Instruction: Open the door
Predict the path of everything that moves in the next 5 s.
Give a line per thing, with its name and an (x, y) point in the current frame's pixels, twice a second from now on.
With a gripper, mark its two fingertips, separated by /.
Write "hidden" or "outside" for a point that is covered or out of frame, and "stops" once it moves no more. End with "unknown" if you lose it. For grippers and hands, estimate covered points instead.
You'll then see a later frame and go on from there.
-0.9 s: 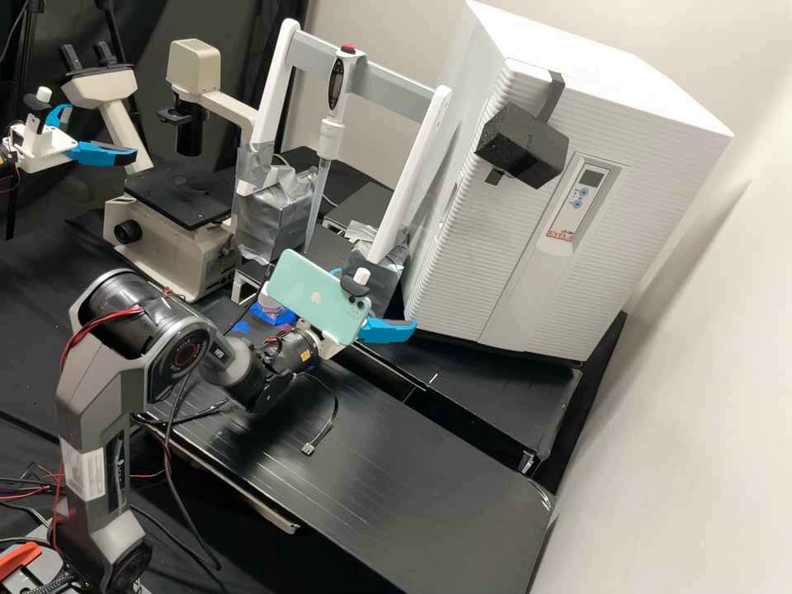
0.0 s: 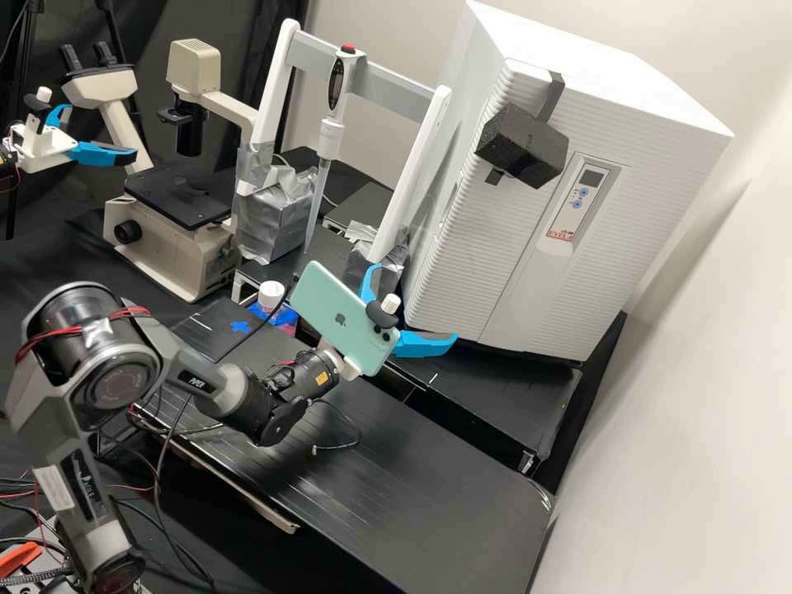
white ribbed incubator door: (557, 217) (557, 217) (557, 217) (557, 217) (557, 217) (557, 217) (557, 217) (557, 217) (562, 223) (576, 237) (586, 246)
right gripper: (382, 265)/(457, 337) (421, 224)/(500, 295) (440, 206)/(518, 273) (445, 203)/(520, 264) (451, 205)/(511, 253) (457, 206)/(503, 243) (463, 209)/(494, 233) (464, 209)/(493, 230) (465, 223)/(493, 245) (483, 259)/(506, 282) (449, 255)/(476, 283)

